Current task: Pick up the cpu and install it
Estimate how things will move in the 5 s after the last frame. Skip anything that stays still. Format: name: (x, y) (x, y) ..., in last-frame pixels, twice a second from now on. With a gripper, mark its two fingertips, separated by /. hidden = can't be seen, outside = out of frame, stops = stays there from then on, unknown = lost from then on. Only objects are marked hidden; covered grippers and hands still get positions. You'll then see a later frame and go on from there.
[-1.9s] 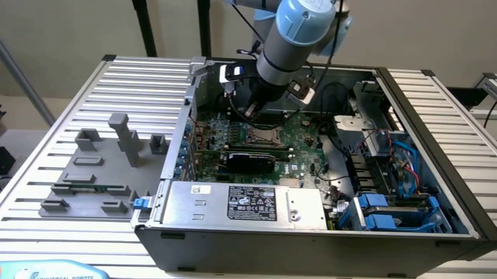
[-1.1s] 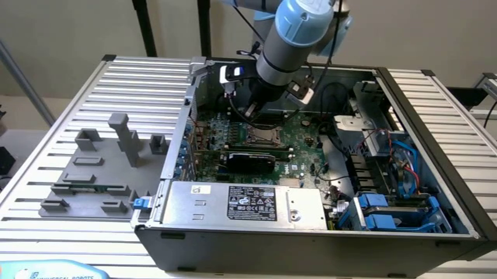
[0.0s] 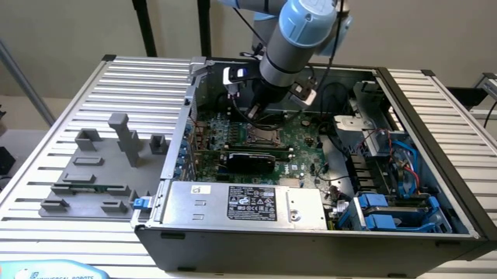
gripper: (251, 120)/(252, 120) (254, 121)/(254, 121) (256, 121)/(257, 121) (260, 121)/(260, 121) (262, 121)/(262, 121) (262, 120)/(262, 120) (262, 120)/(262, 120) (261, 120)/(261, 120) (259, 120)/(259, 120) stops

